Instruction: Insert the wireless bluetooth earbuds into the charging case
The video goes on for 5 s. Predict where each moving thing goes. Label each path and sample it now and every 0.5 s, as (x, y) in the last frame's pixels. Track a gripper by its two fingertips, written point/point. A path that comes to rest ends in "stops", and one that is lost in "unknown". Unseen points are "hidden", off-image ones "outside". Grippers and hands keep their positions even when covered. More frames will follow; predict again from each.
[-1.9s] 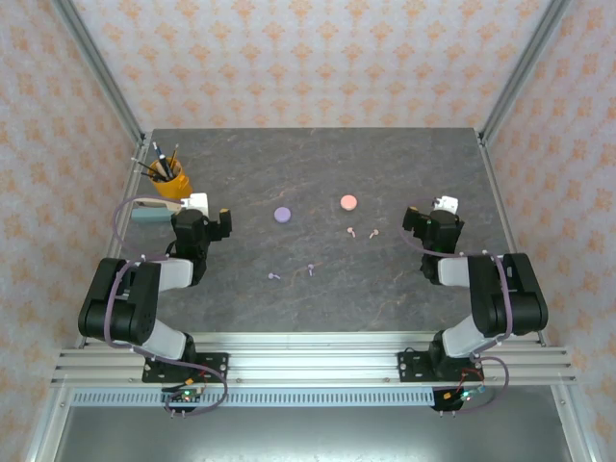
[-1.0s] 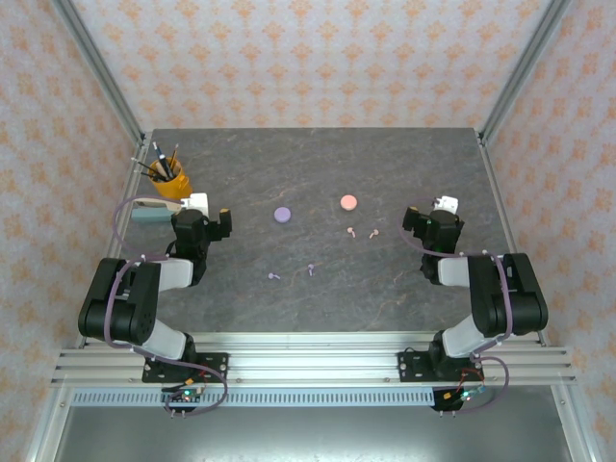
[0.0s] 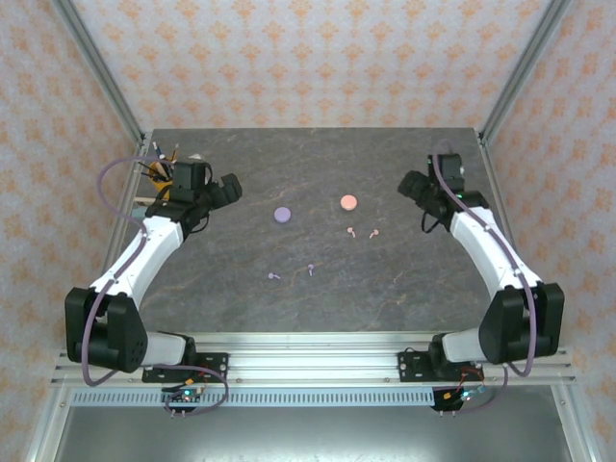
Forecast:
purple earbud charging case: (282, 215) (282, 215) (282, 215) (284, 218) (286, 222) (289, 225) (289, 225) (289, 225) (289, 225) (292, 226) (300, 231)
robot's left gripper: (199, 197)/(232, 185) (241, 196)/(270, 183) (271, 195)/(299, 187) (283, 203)/(311, 196) (282, 217)/(310, 210) (272, 200)/(302, 192) (219, 194)/(249, 178) (205, 203)/(234, 185) stops
robot's right gripper: (409, 185)/(432, 200) (347, 201)/(370, 211) (353, 221)/(376, 231) (355, 219)/(378, 229) (356, 216)/(378, 227) (330, 212)/(355, 216) (292, 217)/(315, 210) (282, 228)/(304, 219) (280, 231)/(301, 222) (282, 230)/(299, 223) (293, 233)/(308, 230)

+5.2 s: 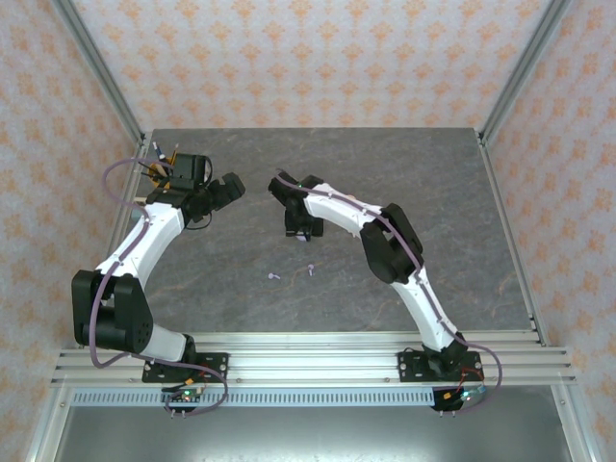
purple earbud charging case: (303, 233) (305, 234) (305, 234) (305, 234) (300, 223) (295, 213) (293, 210) (293, 208) (292, 207) stops
robot's left gripper: (209, 206)/(237, 189) (210, 210)/(239, 192) (209, 211)/(238, 194) (217, 219)/(245, 204) (245, 233)/(270, 220) (259, 222)/(277, 212) (274, 217)/(289, 210) (279, 215)/(292, 209) (282, 212)/(294, 207) (286, 209)/(295, 205) (290, 206)/(294, 204)
robot's right gripper: (298, 234)/(314, 234) (298, 234)/(318, 236) (297, 234)/(316, 235) (300, 233)/(314, 235) (296, 214)/(307, 221) (292, 208)/(300, 218) (288, 204)/(295, 215) (287, 203)/(294, 214) (286, 201)/(293, 212) stops

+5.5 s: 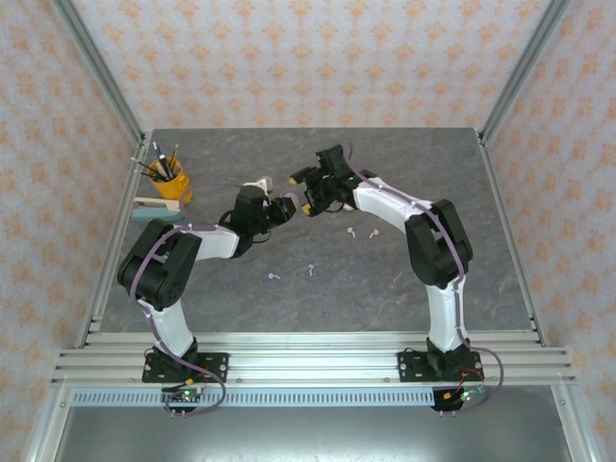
purple earbud charging case: (290, 201) (296, 200) (300, 206) (298, 204) (298, 202) (302, 204) (301, 203) (299, 201) (298, 200) (298, 200) (301, 209)
robot's left gripper: (289, 206)/(293, 204) (294, 206)/(297, 205) (299, 211)/(302, 211) (297, 210)/(300, 210) (298, 207)/(301, 207) (301, 209)/(304, 209) (301, 208)/(304, 208) (300, 207)/(303, 207) (299, 205)/(302, 205) stops
robot's right gripper: (293, 184)/(302, 205) (331, 186)/(346, 201) (312, 203)/(326, 209) (306, 208)/(318, 213) (318, 201)/(328, 209) (314, 199)/(320, 205) (308, 206)/(313, 209) (305, 203)/(308, 206) (306, 204)/(307, 204) stops

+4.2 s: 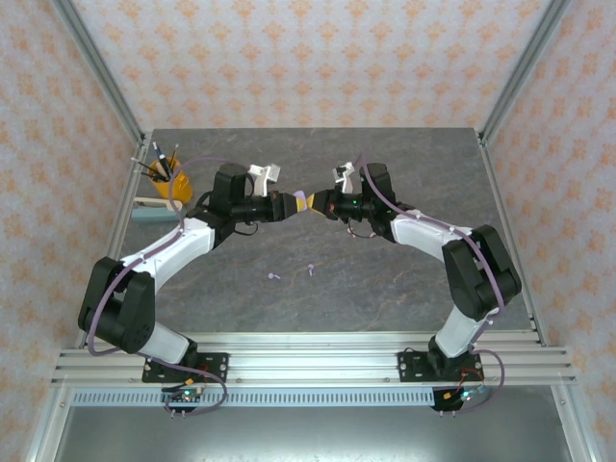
purple earbud charging case: (298, 200) (298, 199) (305, 218) (306, 222) (306, 222) (305, 222) (302, 221) (299, 219) (299, 219) (298, 217) (296, 207)
robot's left gripper: (299, 205)/(302, 205) (295, 205)/(310, 204) (289, 205)/(305, 203) (271, 207)/(290, 201) (247, 210)/(268, 199) (247, 214)/(268, 202) (247, 214)/(268, 202) (247, 213)/(268, 201) stops
robot's right gripper: (307, 204)/(307, 204) (309, 204)/(309, 204) (308, 204)/(308, 204) (308, 218)/(320, 222) (305, 220)/(323, 222) (301, 219)/(317, 223) (294, 216)/(307, 221) (294, 214)/(304, 218) (298, 218)/(305, 221) (300, 217)/(305, 219) (299, 206)/(304, 208)

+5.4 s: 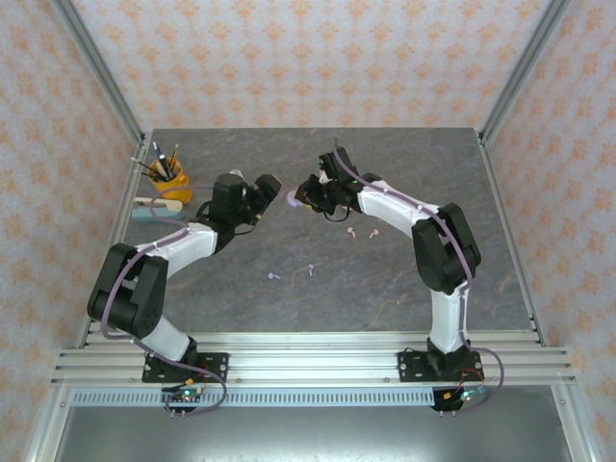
purple earbud charging case: (294, 198) (291, 193) (291, 193) (291, 193) (293, 192) (294, 191) (297, 190) (300, 187) (300, 187) (297, 188) (294, 189)
robot's left gripper: (264, 204)/(278, 185) (277, 200)/(285, 180) (283, 196)/(288, 180) (286, 193)/(290, 182) (287, 191)/(289, 184) (287, 189)/(288, 184) (293, 189)/(294, 184) (295, 183)/(297, 179) (297, 189)/(297, 183) (294, 192)/(293, 186) (289, 192)/(287, 187)
robot's right gripper: (297, 199)/(302, 202) (294, 192)/(298, 195) (294, 192)/(298, 196) (293, 193)/(297, 196) (293, 191)/(298, 196) (297, 183)/(309, 195) (326, 183)/(340, 193) (328, 195)/(344, 208) (333, 203)/(347, 209) (324, 201)/(333, 205) (321, 184)/(330, 191)

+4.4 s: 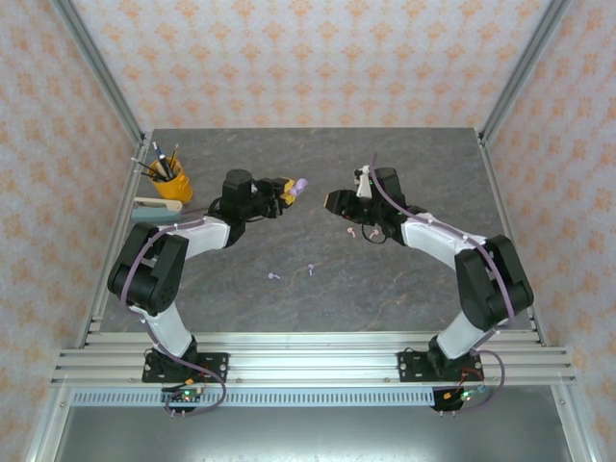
purple earbud charging case: (297, 188) (295, 189) (292, 191) (292, 193) (290, 193) (288, 195) (288, 197) (287, 197) (285, 193) (289, 191) (295, 187)
robot's left gripper: (294, 191)/(294, 185) (290, 191)/(288, 186) (288, 196)/(287, 190) (288, 198)/(287, 192) (288, 198)/(287, 193) (285, 199)/(283, 193) (285, 201)/(283, 196) (284, 202)/(282, 196) (286, 208)/(281, 188) (278, 212)/(272, 182) (247, 186)/(263, 159)
robot's right gripper: (326, 202)/(336, 206) (323, 186)/(331, 192) (298, 189)/(312, 198) (291, 180)/(304, 190) (284, 180)/(296, 190) (280, 183)/(292, 192) (284, 187)/(293, 193) (285, 187)/(292, 192) (285, 185)/(291, 190) (288, 182)/(294, 187) (294, 178)/(300, 184)

